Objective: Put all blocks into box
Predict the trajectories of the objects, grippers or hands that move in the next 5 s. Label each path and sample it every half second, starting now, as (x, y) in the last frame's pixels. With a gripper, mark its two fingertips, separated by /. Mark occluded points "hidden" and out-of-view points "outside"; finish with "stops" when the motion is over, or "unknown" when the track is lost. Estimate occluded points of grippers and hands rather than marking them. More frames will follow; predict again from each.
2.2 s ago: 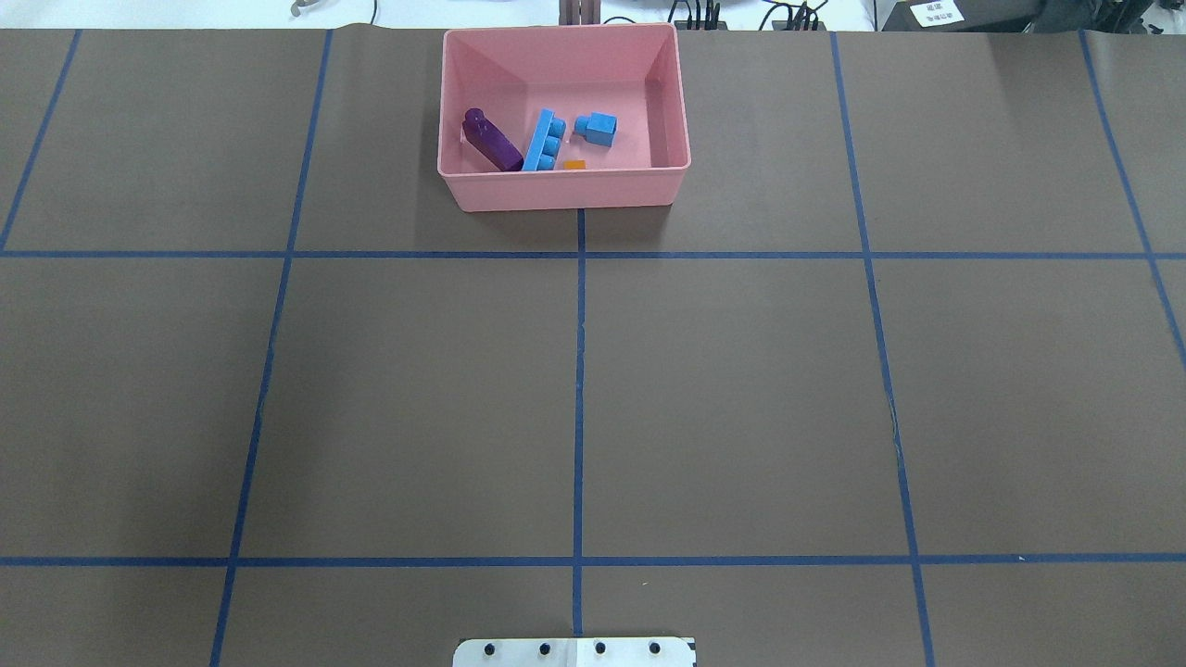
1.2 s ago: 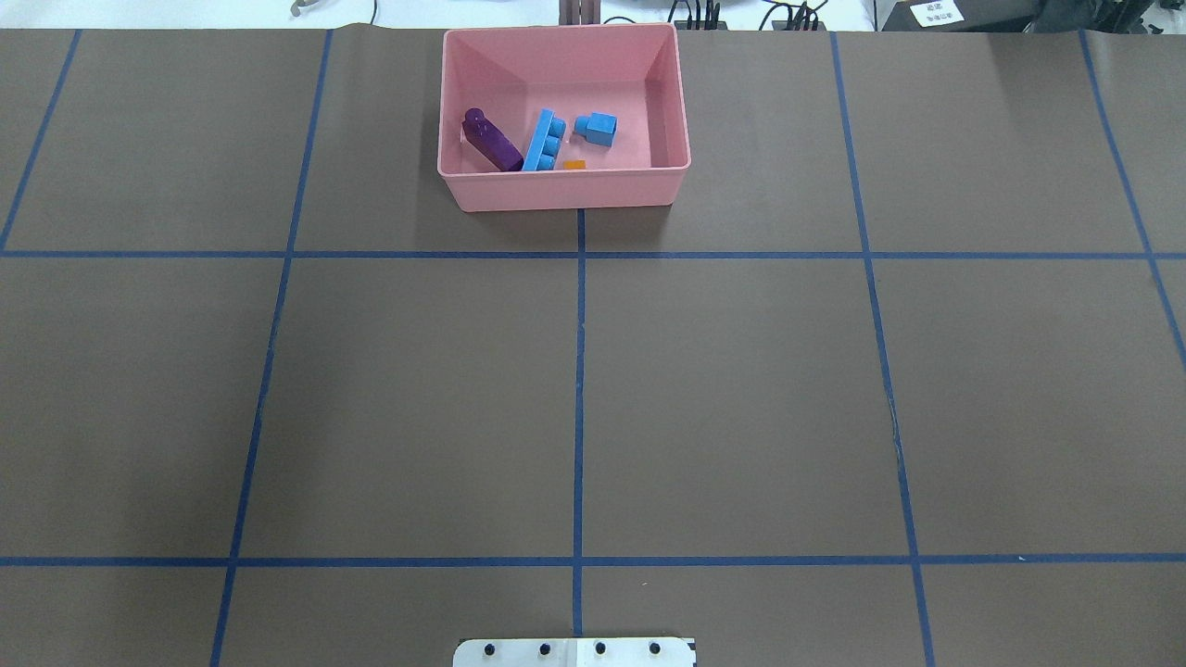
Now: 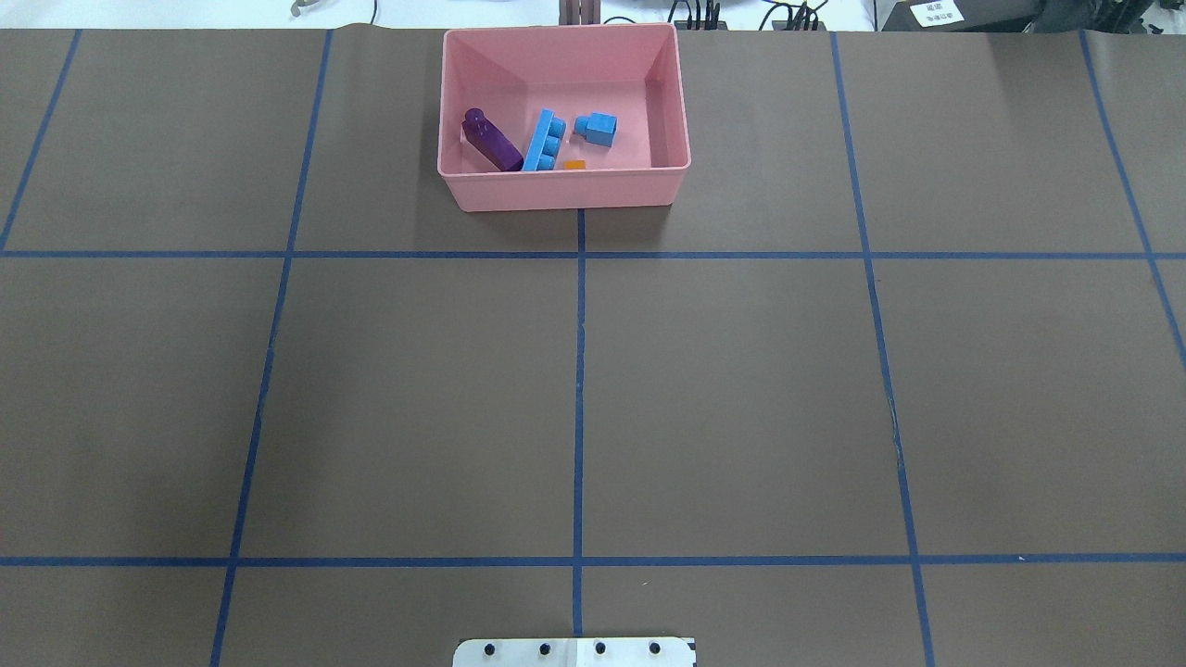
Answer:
green block: hidden hidden hidden hidden hidden (1168, 266) (969, 160) (760, 122) (661, 101) (578, 91) (574, 118)
robot's right gripper: outside outside outside outside outside (1155, 257)/(1176, 246) (948, 151)/(972, 144) (705, 94)/(733, 93) (597, 67)/(625, 67) (561, 88)/(588, 89) (562, 93)/(621, 92)

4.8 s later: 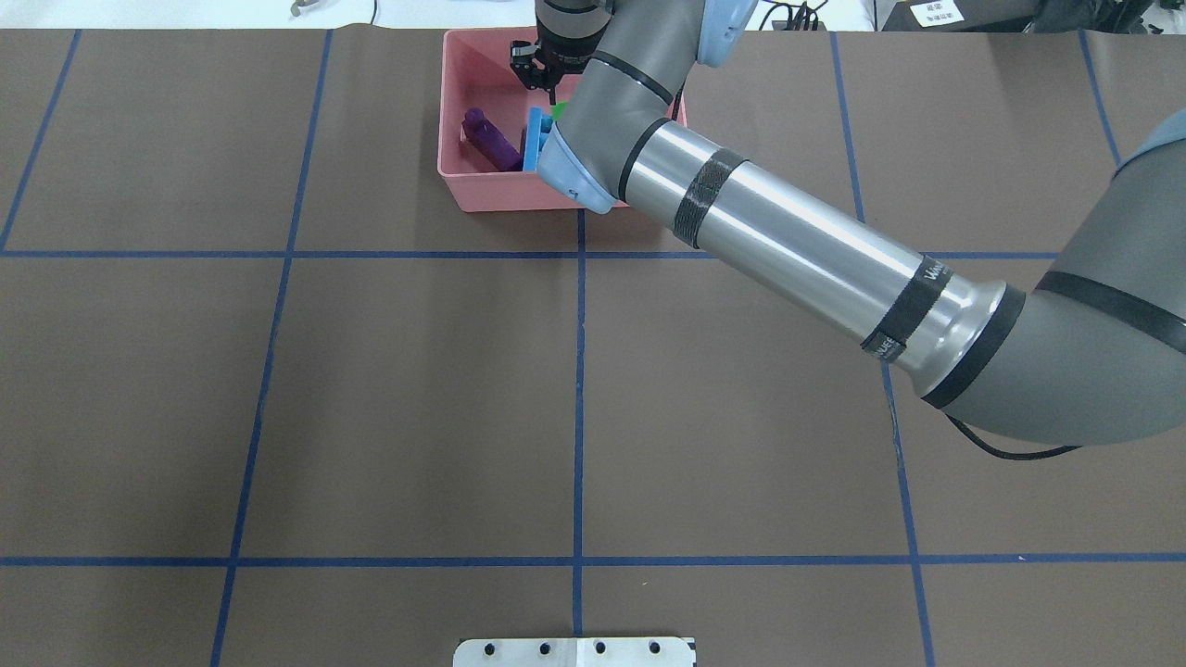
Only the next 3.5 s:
robot's right gripper: (558, 97)/(600, 97) (590, 67)/(662, 65) (701, 68)/(775, 59) (883, 116)/(953, 103) (1118, 230)/outside outside outside outside

